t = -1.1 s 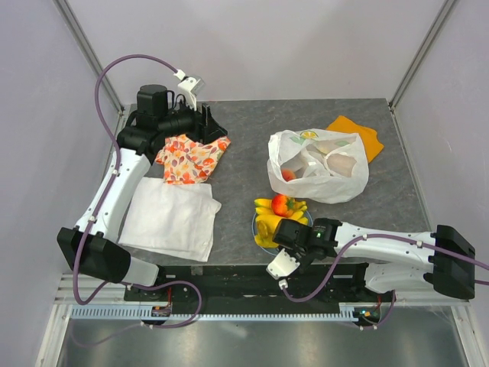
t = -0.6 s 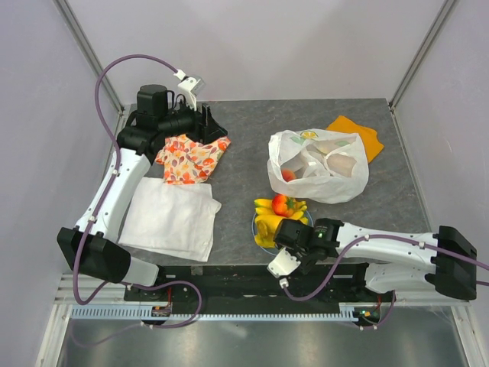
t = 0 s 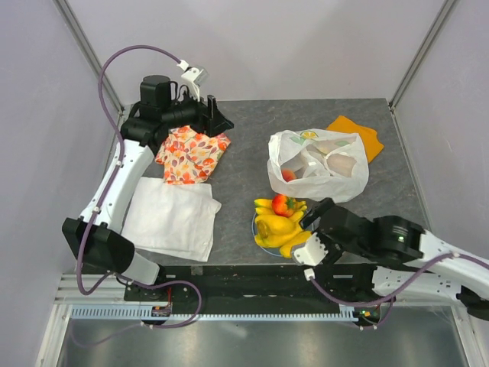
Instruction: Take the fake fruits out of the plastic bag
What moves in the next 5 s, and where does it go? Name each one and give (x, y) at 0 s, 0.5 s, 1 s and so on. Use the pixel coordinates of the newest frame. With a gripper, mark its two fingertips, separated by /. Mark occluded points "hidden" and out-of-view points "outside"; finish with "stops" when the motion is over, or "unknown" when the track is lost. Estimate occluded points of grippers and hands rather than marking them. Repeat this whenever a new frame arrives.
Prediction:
peach: (287, 176) (287, 176) (287, 176) (292, 178) (300, 182) hidden hidden hidden (287, 164) (317, 133) (289, 203)
white plastic bag: (318, 166) (318, 166) (318, 166) (325, 173) (336, 182) (331, 179) (318, 171) (318, 169) (318, 168) (323, 164) (322, 164)
robot's left gripper: (220, 117)/(233, 125) (256, 130)/(269, 141) (279, 149)/(279, 149) (277, 141)/(277, 141) (292, 161)/(292, 161) (282, 155)/(282, 155) (264, 148)/(264, 148) (265, 149)/(265, 149) (265, 149)/(265, 149) (268, 140)/(268, 140) (261, 128)/(274, 136)
robot's right gripper: (327, 230)/(312, 205) (316, 178)/(332, 150) (315, 152)/(326, 143) (324, 183)/(331, 180) (334, 179)/(347, 172) (309, 174)/(313, 171) (291, 173)/(305, 167) (285, 186)/(301, 178) (293, 174)/(305, 166) (315, 139)/(329, 131) (296, 221)/(297, 202)

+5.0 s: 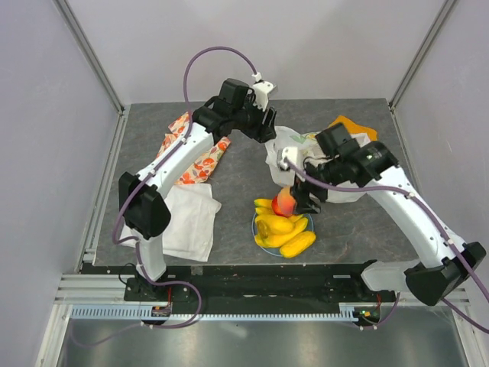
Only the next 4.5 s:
peach: (289, 201) (287, 220) (284, 240) hidden hidden (284, 239) stops
white plastic bag: (322, 164) (324, 163) (325, 163) (325, 163) (325, 163) (325, 163) (325, 164) (324, 165) (321, 162) (320, 148)
robot's left gripper: (263, 127)/(275, 136) (251, 129)/(264, 138) (245, 132)/(257, 142) (239, 131)/(252, 140) (239, 134)/(251, 143) (239, 134)/(252, 143) (234, 130)/(251, 142) (225, 127)/(225, 127) (212, 132)/(212, 132) (204, 137)/(218, 145)
robot's right gripper: (294, 211)/(296, 191) (296, 244)/(293, 224) (290, 247)/(284, 226) (291, 247)/(284, 227) (291, 248)/(282, 221) (293, 246)/(284, 219) (316, 201)/(319, 171) (319, 193)/(320, 192) (316, 171)/(316, 171) (302, 158)/(319, 146)

